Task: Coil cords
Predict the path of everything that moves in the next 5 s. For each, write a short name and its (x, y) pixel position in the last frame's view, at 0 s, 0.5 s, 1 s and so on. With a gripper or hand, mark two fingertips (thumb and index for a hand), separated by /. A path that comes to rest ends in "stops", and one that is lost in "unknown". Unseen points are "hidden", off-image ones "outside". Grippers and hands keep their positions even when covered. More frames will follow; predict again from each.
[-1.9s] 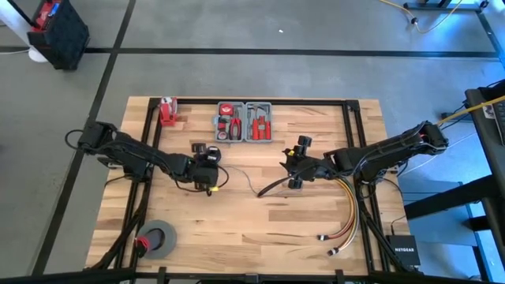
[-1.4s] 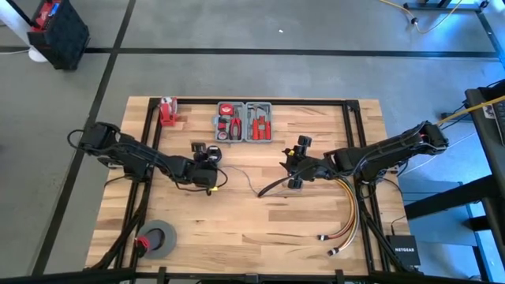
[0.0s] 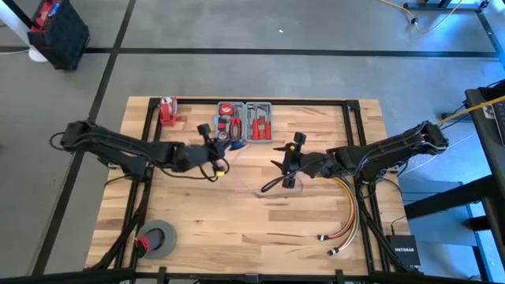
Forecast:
blue cord spool: (235, 144) (247, 141) (248, 138) (249, 136) (249, 133) (245, 129) (240, 128) (234, 137) (226, 116) (232, 133) (223, 136)
thin gray cord: (267, 186) (269, 181) (266, 180) (263, 180) (261, 179) (262, 177) (265, 170) (281, 145) (266, 172) (284, 170) (298, 147)
person's right hand: outside outside outside outside (58, 126)/(62, 132) (87, 86)/(89, 92) (122, 52)/(122, 59) (182, 41)/(180, 50) (197, 52)/(194, 60) (246, 13)/(242, 19) (287, 11)/(282, 19)
robot's left gripper: (231, 141)/(231, 141) (241, 137)/(241, 137) (241, 140)/(241, 140) (240, 138)/(240, 138) (244, 134)/(244, 134) (238, 135)/(238, 135) (235, 129)/(235, 129) (230, 134)/(230, 134) (215, 110)/(215, 110) (229, 133)/(229, 133) (219, 138)/(219, 138)
robot's right gripper: (271, 161)/(273, 150) (264, 150)/(267, 139) (260, 149)/(261, 143) (255, 157)/(255, 156) (259, 163)/(259, 163) (267, 143)/(267, 143) (274, 164)/(274, 163) (305, 120)/(306, 120) (279, 179)/(279, 179) (297, 156)/(298, 156) (313, 123)/(313, 123)

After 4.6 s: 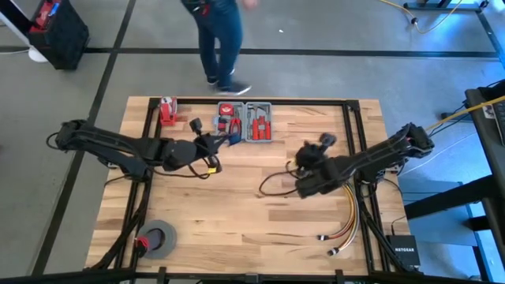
blue cord spool: (234, 138) (221, 136) (222, 138) (231, 149) (235, 153) (235, 154) (233, 153) (244, 146) (238, 141) (238, 144) (228, 146)
thin gray cord: (290, 168) (301, 142) (276, 169) (273, 179) (279, 180) (282, 181) (281, 181) (280, 181) (267, 177) (275, 167) (283, 174)
person's right hand: (258, 2)/(253, 9) (294, 13)/(289, 21) outside outside outside outside outside outside outside outside outside
robot's left gripper: (228, 135)/(228, 135) (216, 135)/(216, 135) (217, 138)/(217, 138) (229, 148)/(229, 148) (230, 150)/(230, 150) (230, 150)/(230, 150) (228, 149)/(228, 149) (238, 142)/(238, 142) (233, 139)/(233, 139) (232, 139)/(232, 139) (223, 141)/(223, 141)
robot's right gripper: (305, 144)/(305, 143) (315, 124)/(315, 123) (304, 153)/(308, 145) (276, 164)/(279, 153) (246, 157)/(247, 148) (238, 155)/(239, 151) (245, 156)/(245, 156) (250, 162)/(250, 162) (246, 165)/(246, 165) (277, 150)/(277, 150) (274, 141)/(274, 141)

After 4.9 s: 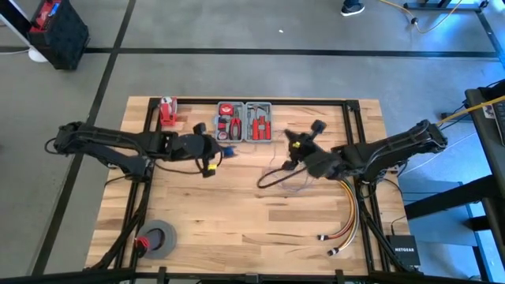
blue cord spool: (228, 151) (229, 122) (230, 155) (233, 147) (236, 138) (239, 129) (240, 137) (240, 142) (240, 143) (244, 149) (247, 150)
thin gray cord: (286, 171) (273, 185) (279, 170) (278, 173) (277, 176) (276, 179) (282, 183) (286, 185) stops
robot's left gripper: (224, 148)/(224, 148) (224, 121)/(224, 121) (226, 151)/(226, 151) (217, 134)/(217, 134) (218, 105)/(218, 105) (234, 126)/(234, 126) (234, 136)/(234, 136) (234, 140)/(234, 140) (234, 140)/(234, 140) (237, 142)/(237, 142) (241, 146)/(241, 146)
robot's right gripper: (285, 131)/(285, 131) (265, 180)/(265, 180) (310, 135)/(310, 135) (289, 135)/(289, 134) (284, 181)/(284, 181) (299, 171)/(301, 164) (285, 160)/(289, 150) (282, 142)/(288, 133) (262, 149)/(266, 139) (246, 155)/(247, 145) (246, 149)/(246, 146)

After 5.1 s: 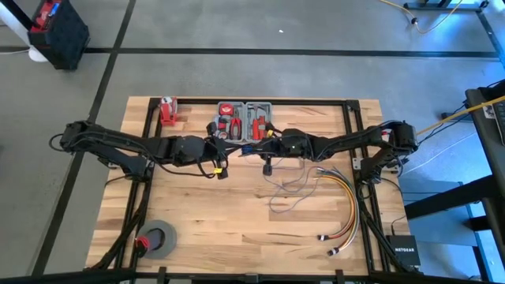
blue cord spool: (247, 150) (247, 150) (247, 150) (246, 152) (243, 157) (245, 140) (246, 125) (244, 140) (243, 150) (244, 155) (247, 154)
robot's left gripper: (241, 146)/(241, 146) (237, 148)/(237, 148) (244, 139)/(244, 139) (240, 150)/(240, 150) (237, 154)/(237, 154) (242, 139)/(242, 139) (239, 122)/(239, 122) (238, 136)/(238, 136) (236, 142)/(236, 142) (241, 153)/(241, 153) (244, 149)/(244, 149)
robot's right gripper: (246, 150)/(246, 149) (252, 139)/(252, 139) (248, 171)/(248, 171) (262, 153)/(262, 153) (275, 133)/(275, 132) (255, 165)/(255, 165) (263, 164)/(263, 163) (282, 142)/(285, 136) (281, 151)/(284, 142) (273, 167)/(272, 156) (268, 163)/(269, 152)

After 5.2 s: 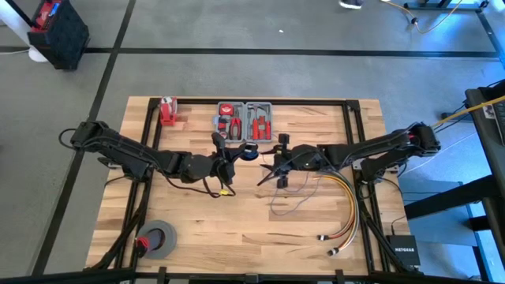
blue cord spool: (249, 152) (249, 152) (249, 152) (249, 151) (249, 148) (248, 148) (244, 142) (245, 140) (234, 147) stops
person's left hand: outside outside outside outside outside outside outside outside outside (185, 4)/(191, 7) (112, 36)/(118, 41)
robot's left gripper: (244, 149)/(244, 149) (244, 149)/(244, 149) (244, 150)/(244, 150) (244, 150)/(244, 150) (244, 145)/(244, 145) (241, 144)/(241, 144) (238, 139)/(238, 139) (238, 137)/(238, 137) (231, 148)/(231, 148) (230, 138)/(230, 138) (232, 142)/(232, 142)
robot's right gripper: (261, 165)/(261, 154) (260, 153)/(260, 152) (268, 156)/(270, 147) (259, 157)/(260, 149) (256, 164)/(256, 163) (273, 140)/(273, 140) (261, 161)/(261, 161) (265, 162)/(264, 162) (292, 124)/(292, 123) (272, 152)/(274, 147) (274, 151)/(277, 142)

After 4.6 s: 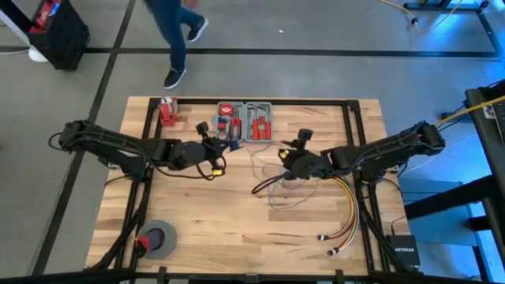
blue cord spool: (234, 145) (235, 148) (240, 155) (241, 155) (241, 155) (243, 157) (244, 156) (244, 156) (244, 155) (250, 143) (248, 150)
person's left hand: (185, 4)/(191, 7) (93, 43)/(99, 50) (73, 67)/(80, 73) (3, 129)/(13, 132) outside outside outside outside outside outside outside
robot's left gripper: (231, 141)/(231, 141) (233, 143)/(233, 143) (237, 150)/(237, 150) (239, 151)/(239, 151) (239, 151)/(239, 151) (241, 152)/(241, 152) (242, 151)/(242, 151) (242, 151)/(242, 151) (242, 151)/(242, 151) (246, 140)/(246, 140) (244, 141)/(244, 141)
robot's right gripper: (279, 149)/(281, 142) (271, 153)/(273, 143) (261, 157)/(262, 147) (260, 157)/(261, 147) (260, 158)/(261, 149) (260, 158)/(261, 149) (255, 160)/(256, 150) (254, 165)/(254, 156) (256, 153)/(256, 152) (256, 165)/(256, 165) (254, 164)/(254, 164)

